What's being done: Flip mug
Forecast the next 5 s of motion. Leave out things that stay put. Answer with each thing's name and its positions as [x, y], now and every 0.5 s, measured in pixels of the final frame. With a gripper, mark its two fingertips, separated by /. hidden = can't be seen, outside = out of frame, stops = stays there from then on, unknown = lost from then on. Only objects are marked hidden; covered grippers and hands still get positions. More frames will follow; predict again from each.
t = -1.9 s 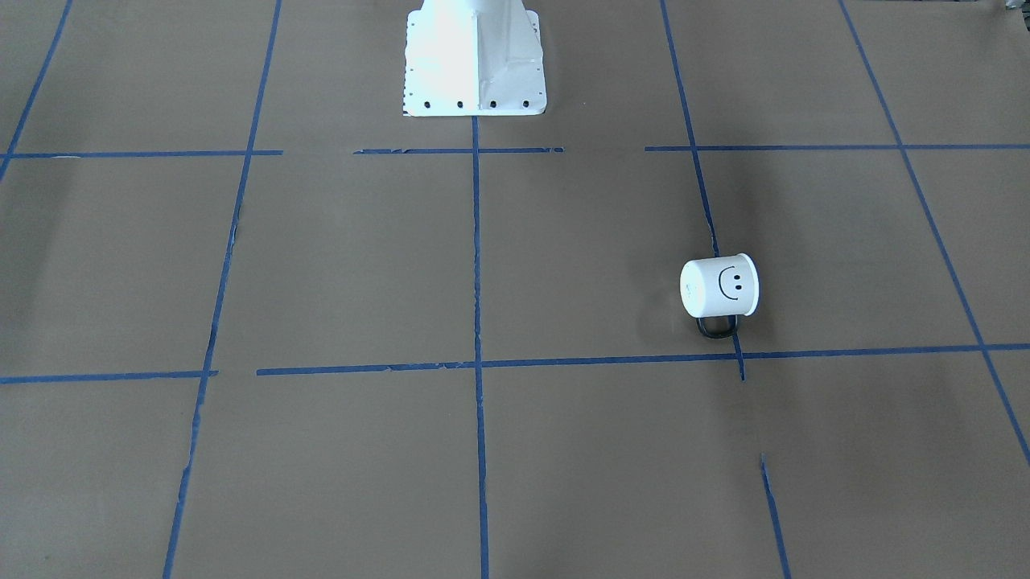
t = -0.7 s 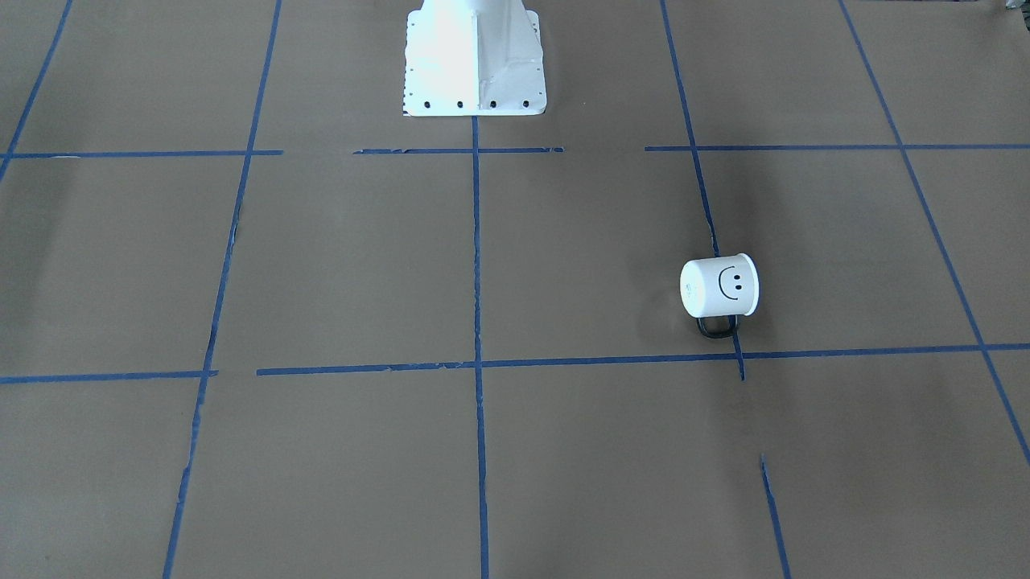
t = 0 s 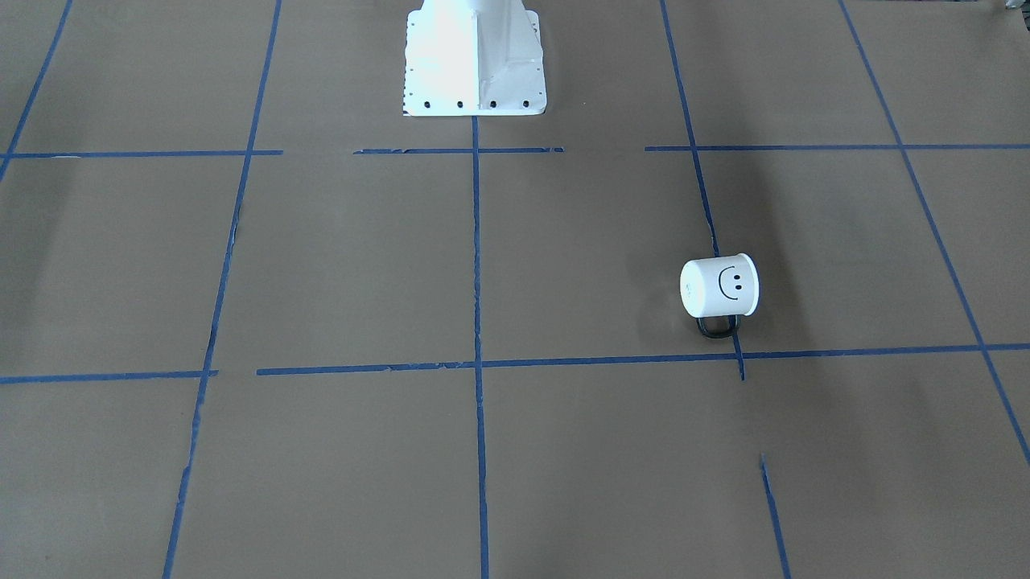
robot's left gripper: outside outside/[1004, 234] [970, 247]/[944, 246] [902, 255]/[887, 250] [856, 259]/[842, 242] [793, 279]/[778, 259] [776, 281]/[762, 259] [762, 280]/[751, 258] [749, 287]/[737, 266] [737, 288]/[726, 270] [725, 287]/[718, 276]

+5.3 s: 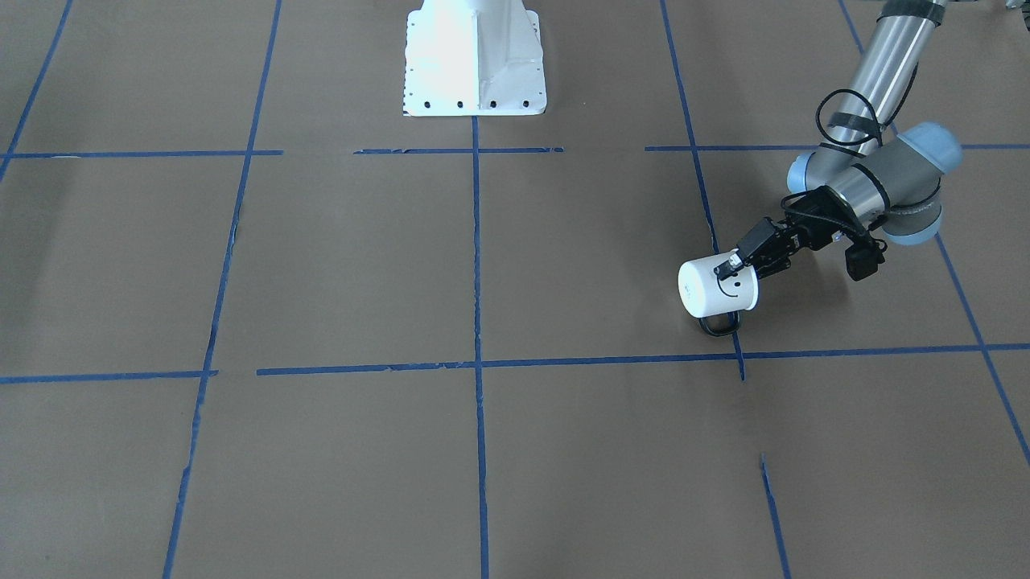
white smiley mug: [718, 286] [710, 280] [702, 275] [651, 282] [590, 292] [537, 291] [497, 266] [486, 257] stops
robot's left gripper: [721, 284]/[716, 277] [715, 270]/[714, 269] [705, 263]/[704, 261] [654, 280]/[652, 279] [570, 305]/[567, 305] [500, 276]/[496, 277] [460, 267]/[456, 268] [463, 267]/[459, 268] [461, 261]/[457, 262] [458, 258]/[454, 259] [468, 254]/[440, 260]

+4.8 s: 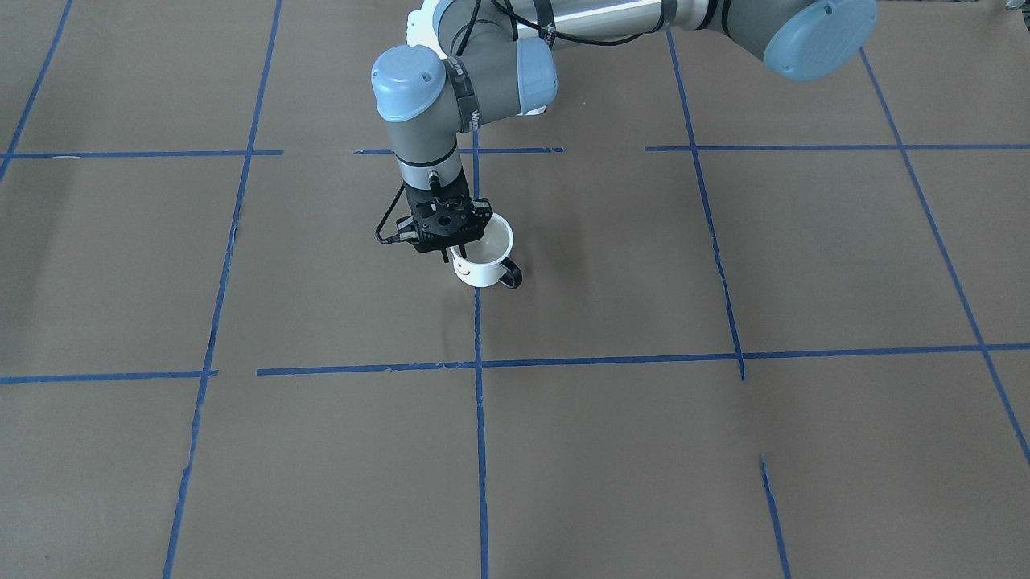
robot's left gripper: [460, 257]/[452, 259] [478, 244]/[425, 255] [536, 222]/[469, 230] [697, 240]/[619, 241] [907, 261]/[827, 254] outside/[992, 220] outside outside outside outside outside

